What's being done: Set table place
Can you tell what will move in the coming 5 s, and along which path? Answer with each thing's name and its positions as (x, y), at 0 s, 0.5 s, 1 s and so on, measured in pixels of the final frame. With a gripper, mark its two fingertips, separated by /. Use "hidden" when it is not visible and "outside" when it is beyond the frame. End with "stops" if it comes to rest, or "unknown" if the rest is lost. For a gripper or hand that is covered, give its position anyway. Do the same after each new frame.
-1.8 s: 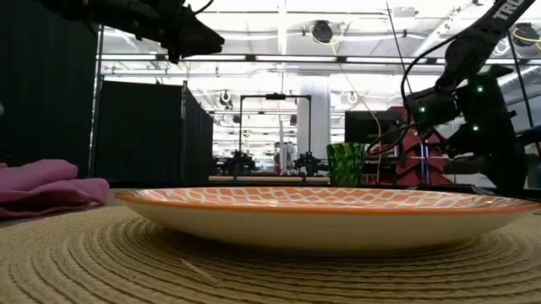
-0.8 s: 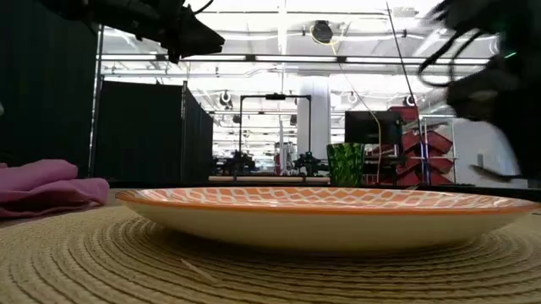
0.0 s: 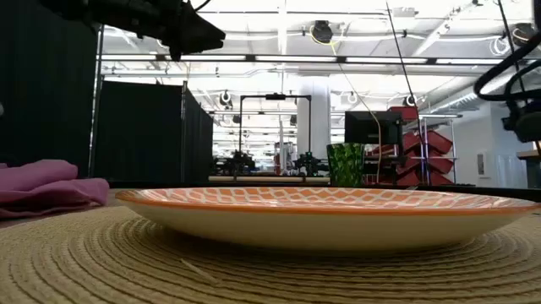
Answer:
left gripper: (225, 35)/(222, 45) (224, 38)/(221, 47) (224, 41)/(220, 49) (223, 48)/(218, 56) (222, 51)/(217, 57) (222, 51)/(217, 57) (222, 51)/(217, 57) (222, 51)/(217, 57) (224, 51)/(220, 58) (226, 51)/(222, 59) (295, 101)/(290, 108)
right gripper: outside outside (464, 151)/(483, 153) (395, 145)/(412, 147) (385, 161)/(402, 163) (384, 172)/(398, 174) (381, 180)/(391, 182) (378, 188)/(384, 189) (380, 165)/(385, 166) (382, 142)/(387, 144) (410, 70)/(414, 74)

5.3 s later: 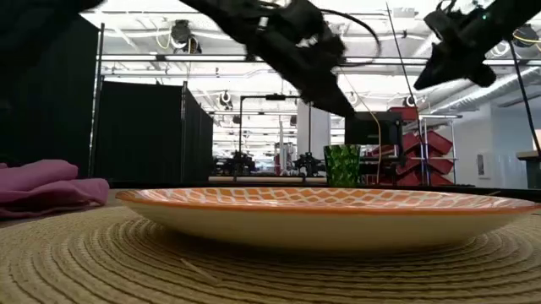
left gripper: (355, 113)/(350, 118) (397, 165)/(391, 166) (397, 191)/(387, 190) (374, 193)/(365, 192) (354, 190)/(345, 189) (376, 181)/(367, 180) (406, 182)/(396, 181) (397, 191)/(387, 190) (356, 157)/(348, 156) (308, 112)/(301, 111) (259, 68)/(254, 66)
right gripper: (413, 86)/(417, 89) (412, 91)/(415, 95) (410, 89)/(412, 92) (409, 88)/(411, 92) (407, 86)/(410, 90) (405, 83)/(409, 87) (404, 82)/(407, 85) (405, 79)/(408, 83) (408, 77)/(412, 81) (413, 75)/(416, 79) (417, 73)/(420, 76)

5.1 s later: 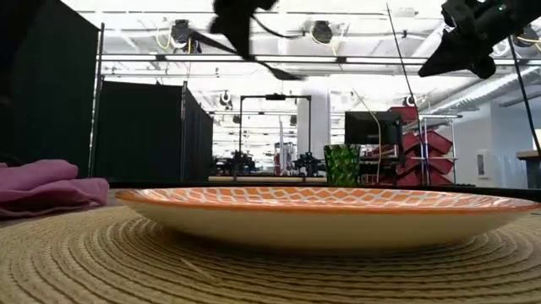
dark table knife: (245, 57) (142, 92) (60, 132) (26, 164) (27, 173) (43, 179) (59, 186) stops
left gripper: (249, 59)/(245, 57) (136, 91)/(131, 90) (47, 128)/(41, 128) (18, 161)/(8, 161) (46, 151)/(31, 152) (113, 103)/(97, 106) (181, 56)/(164, 60) (210, 59)/(202, 67) (218, 66)/(213, 74) (213, 73)/(209, 81) (211, 75)/(208, 83)
right gripper: (418, 73)/(421, 76) (420, 72)/(424, 75) (421, 70)/(425, 74) (421, 68)/(424, 73) (411, 72)/(414, 77) (385, 82)/(389, 86) (359, 91)/(363, 96) (354, 111)/(366, 116) (345, 138)/(360, 142) (332, 136)/(344, 141) (339, 142)/(352, 146)

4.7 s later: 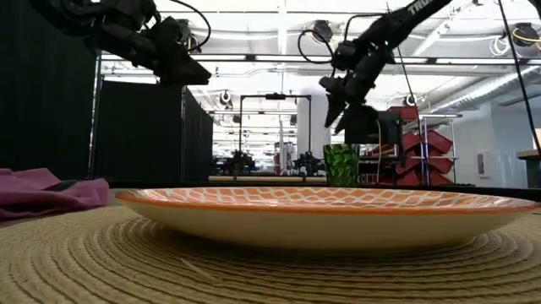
green textured glass: (341, 165) (341, 165) (351, 148) (369, 131) (407, 125) (414, 148) (415, 150) (421, 155) stops
left gripper: (211, 75)/(208, 83) (211, 75)/(208, 83) (211, 75)/(208, 83) (210, 76)/(207, 84) (207, 82)/(205, 90) (207, 82)/(205, 90) (207, 81)/(205, 89) (207, 80)/(205, 89) (207, 75)/(205, 85) (187, 29)/(190, 41) (155, 10)/(160, 26)
right gripper: (326, 127)/(336, 133) (347, 152)/(363, 155) (355, 133)/(368, 136) (372, 116)/(384, 120) (416, 115)/(428, 119) (421, 136)/(434, 138) (422, 138)/(434, 141) (419, 142)/(438, 145) (415, 118)/(428, 119) (428, 48)/(434, 48) (436, 21)/(443, 18)

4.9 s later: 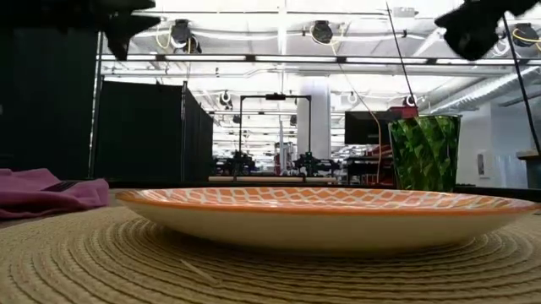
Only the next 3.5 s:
left gripper: (155, 4)/(161, 20) (155, 36)/(160, 50) (151, 51)/(158, 65) (154, 60)/(160, 73) (158, 61)/(160, 73) stops
right gripper: (434, 22)/(440, 19) (447, 16)/(454, 13) (483, 17)/(489, 13) outside outside outside outside outside

